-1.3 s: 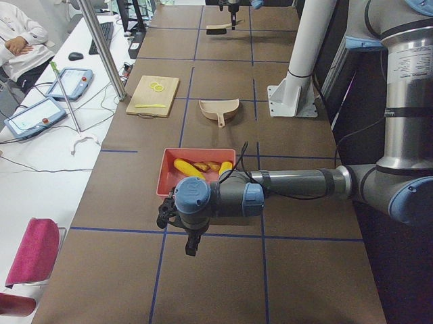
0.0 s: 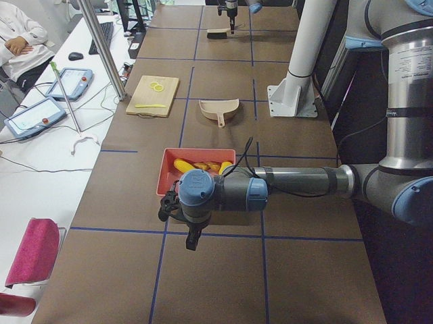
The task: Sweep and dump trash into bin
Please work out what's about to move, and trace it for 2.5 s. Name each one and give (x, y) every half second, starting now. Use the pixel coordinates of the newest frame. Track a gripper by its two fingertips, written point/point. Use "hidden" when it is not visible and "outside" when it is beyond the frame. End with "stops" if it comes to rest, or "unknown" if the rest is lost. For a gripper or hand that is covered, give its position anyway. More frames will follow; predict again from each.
left gripper: (190, 250)/(193, 248) (190, 249)/(192, 247) (192, 254)/(194, 252) (195, 259)/(197, 257) (198, 260)/(199, 258) (200, 261)/(201, 260)

